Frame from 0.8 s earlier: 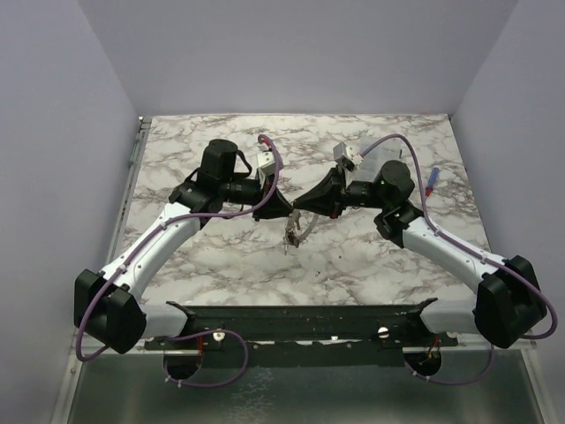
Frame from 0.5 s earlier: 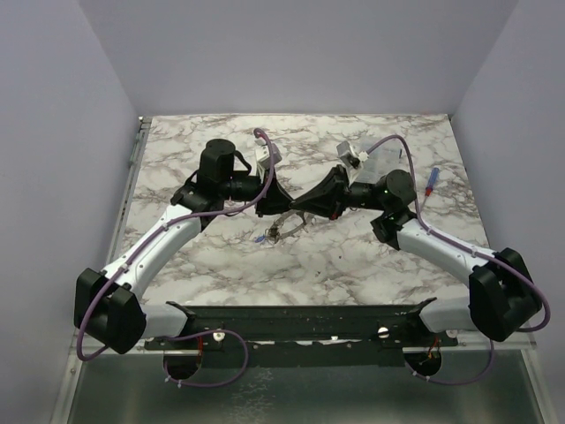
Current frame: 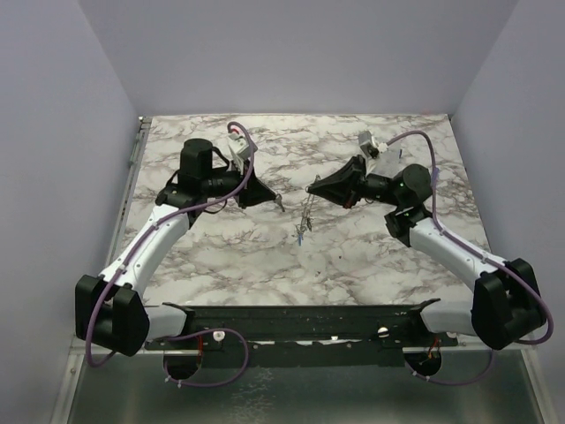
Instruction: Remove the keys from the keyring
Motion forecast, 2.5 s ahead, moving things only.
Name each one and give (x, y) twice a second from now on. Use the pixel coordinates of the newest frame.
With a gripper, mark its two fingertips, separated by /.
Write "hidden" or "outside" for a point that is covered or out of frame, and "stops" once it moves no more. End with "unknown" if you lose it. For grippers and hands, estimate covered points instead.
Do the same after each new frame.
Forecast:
large metal keyring with tags: (308, 210) (314, 226) (325, 227) (327, 229) (325, 232) (324, 233)
small silver key: (279, 202) (247, 192) (238, 195) (235, 214) (235, 236) (235, 248)
robot's left gripper: (276, 195)/(276, 195) (244, 185)/(244, 185) (232, 186)/(232, 186) (230, 208)/(231, 208) (238, 238)/(238, 239) (231, 217)/(246, 235)
robot's right gripper: (309, 187)/(309, 187) (318, 210)/(318, 210) (333, 213)/(333, 213) (313, 210)/(314, 210) (304, 214)/(314, 205) (332, 198)/(351, 184)

